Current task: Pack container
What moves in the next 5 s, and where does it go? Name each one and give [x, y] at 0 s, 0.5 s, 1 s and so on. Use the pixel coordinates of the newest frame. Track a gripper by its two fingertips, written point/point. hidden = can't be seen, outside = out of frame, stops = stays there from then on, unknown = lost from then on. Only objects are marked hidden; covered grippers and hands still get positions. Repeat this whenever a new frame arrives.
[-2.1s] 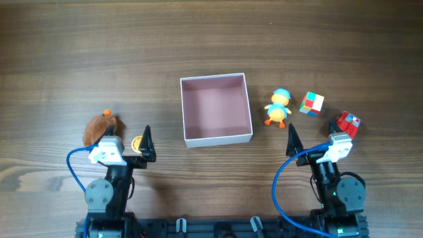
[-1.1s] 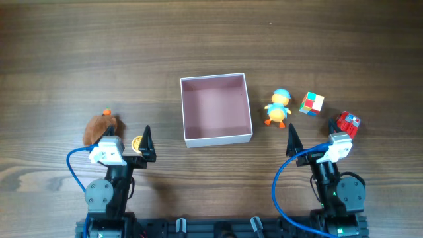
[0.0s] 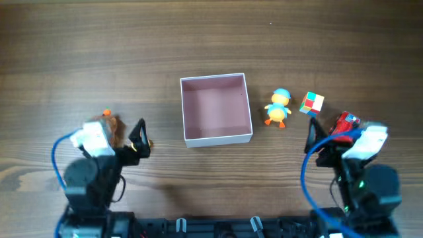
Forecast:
red toy truck: [346, 128] [346, 128] [346, 128] [345, 128] [344, 128] [339, 115] [327, 82] [280, 81] [231, 103] stops
robot's left gripper: [107, 124]/[142, 122] [108, 112]/[143, 105] stops
robot's right gripper: [314, 119]/[351, 122] [326, 101]/[363, 116] [340, 112]/[367, 133] [335, 117]/[358, 136] [337, 118]/[356, 132] [341, 121]/[352, 129] [343, 113]/[355, 120] [230, 82]/[245, 80] [224, 98]/[240, 98] [251, 62]/[286, 65] [302, 94]/[331, 109]

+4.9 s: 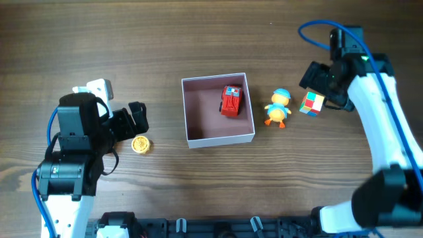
multicolored puzzle cube: [311, 104] [311, 104] [308, 95] [307, 74] hidden hidden [217, 93] [210, 94] hidden hidden hidden
robot's right gripper: [308, 83]/[340, 99] [293, 100]/[318, 111] [302, 103]/[314, 108] [303, 78]/[318, 83] [208, 94]/[222, 90] [215, 100]/[229, 99] [212, 98]/[226, 95] [207, 98]/[229, 93] [194, 94]/[195, 94] [197, 95]/[197, 95] [204, 95]/[207, 94]

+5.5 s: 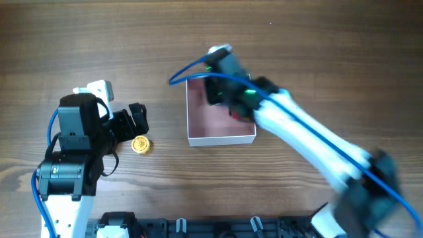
toy duck with blue hat: [278, 108] [278, 108] [278, 108] [278, 65] [216, 88] [200, 97] stops
brown plush animal: [100, 130] [100, 130] [100, 130] [100, 130] [100, 130] [100, 130] [100, 130] [100, 130] [102, 133] [104, 126] [149, 106]
robot's left gripper: [109, 116]/[144, 108] [109, 116]/[144, 108] [109, 116]/[144, 108] [109, 116]/[144, 108] [109, 116]/[144, 108] [109, 116]/[144, 108] [109, 118]/[144, 110] [77, 130]/[111, 112] [83, 134]/[113, 120] [101, 132]/[105, 130] [160, 81]/[164, 82]
robot's right gripper: [207, 83]/[223, 79] [277, 80]/[309, 91] [275, 111]/[281, 113] [270, 66]/[271, 66] [203, 92]/[203, 92] [191, 97]/[209, 97] [204, 100]/[224, 98] [320, 80]/[358, 93] [311, 88]/[346, 99] stops

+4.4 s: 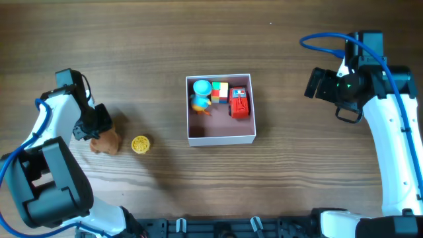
brown plush animal: [103, 136] [128, 102] [211, 116] [213, 117] [214, 117] [212, 121] stops
robot's left gripper: [98, 133]/[108, 129] [121, 81]/[125, 81] [216, 108]/[219, 112] [206, 100]/[229, 122] [213, 91]/[221, 95] [202, 102]/[223, 111] [176, 81]/[212, 93] [115, 137]/[144, 120] [128, 153]/[155, 139] [136, 149]/[148, 143] [174, 98]/[189, 98]

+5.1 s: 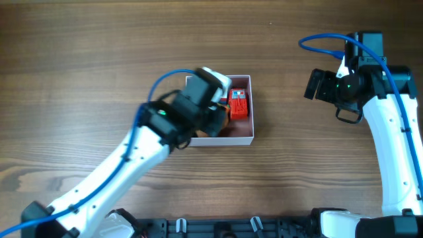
robot's left gripper: [203, 103]/[217, 110] [219, 113]/[243, 134] [117, 92]/[155, 89] [93, 121]/[131, 110] [91, 149]/[127, 137] [91, 151]/[127, 139] [91, 151]/[127, 139] [91, 151]/[127, 139] [88, 144]/[120, 131] [100, 131]/[131, 123] [104, 130]/[134, 123]
robot's right gripper: [310, 89]/[346, 100] [310, 89]/[346, 100] [309, 84]/[344, 93] [325, 113]/[366, 118] [300, 127]/[330, 140] [300, 119]/[334, 120] [290, 125]/[324, 119] stops

